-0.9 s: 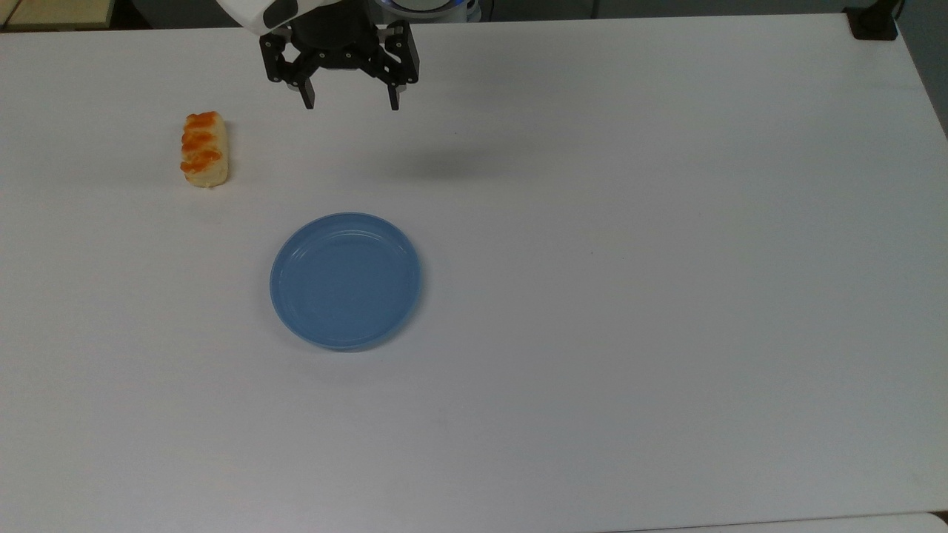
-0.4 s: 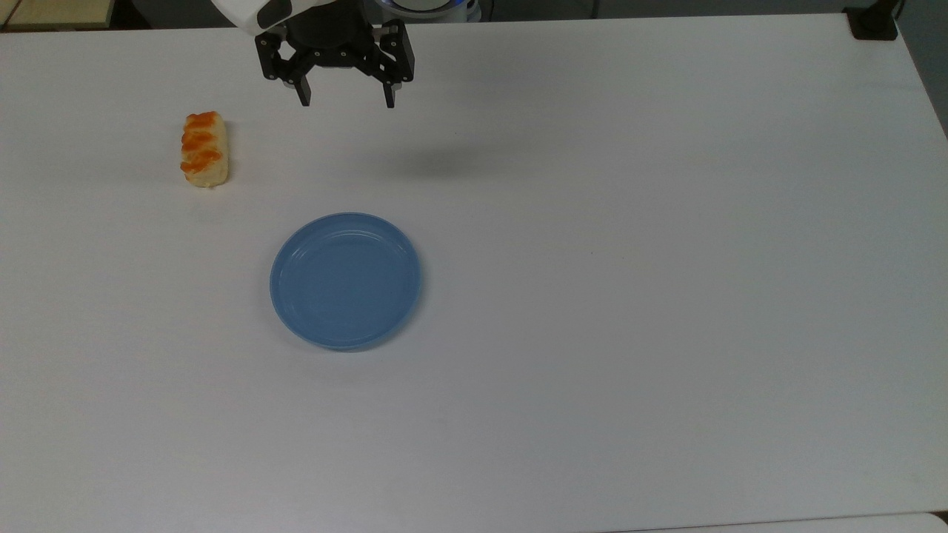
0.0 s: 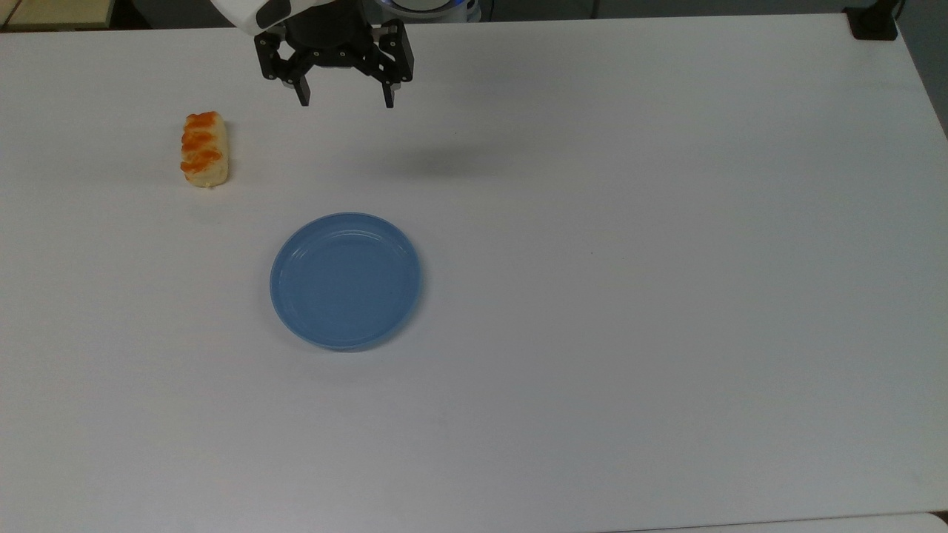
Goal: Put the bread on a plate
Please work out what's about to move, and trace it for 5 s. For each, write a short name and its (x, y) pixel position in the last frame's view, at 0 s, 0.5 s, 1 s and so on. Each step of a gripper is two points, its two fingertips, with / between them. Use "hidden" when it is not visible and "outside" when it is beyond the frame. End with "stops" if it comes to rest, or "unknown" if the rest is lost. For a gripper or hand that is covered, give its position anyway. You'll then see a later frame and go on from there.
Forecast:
toasted bread roll: (204, 150) (204, 150) (204, 150) (204, 150) (206, 150) (203, 153) (252, 189) (318, 239) (328, 283) stops
gripper: (308, 100)/(385, 101) (284, 105)/(359, 108) (198, 128)/(266, 131) (174, 143)/(239, 144) (181, 160)/(239, 161) (196, 170)/(219, 170) (236, 206)/(268, 207) (299, 253)/(335, 256) (294, 267)/(359, 273) (301, 256)/(369, 262) (296, 98)/(372, 98)

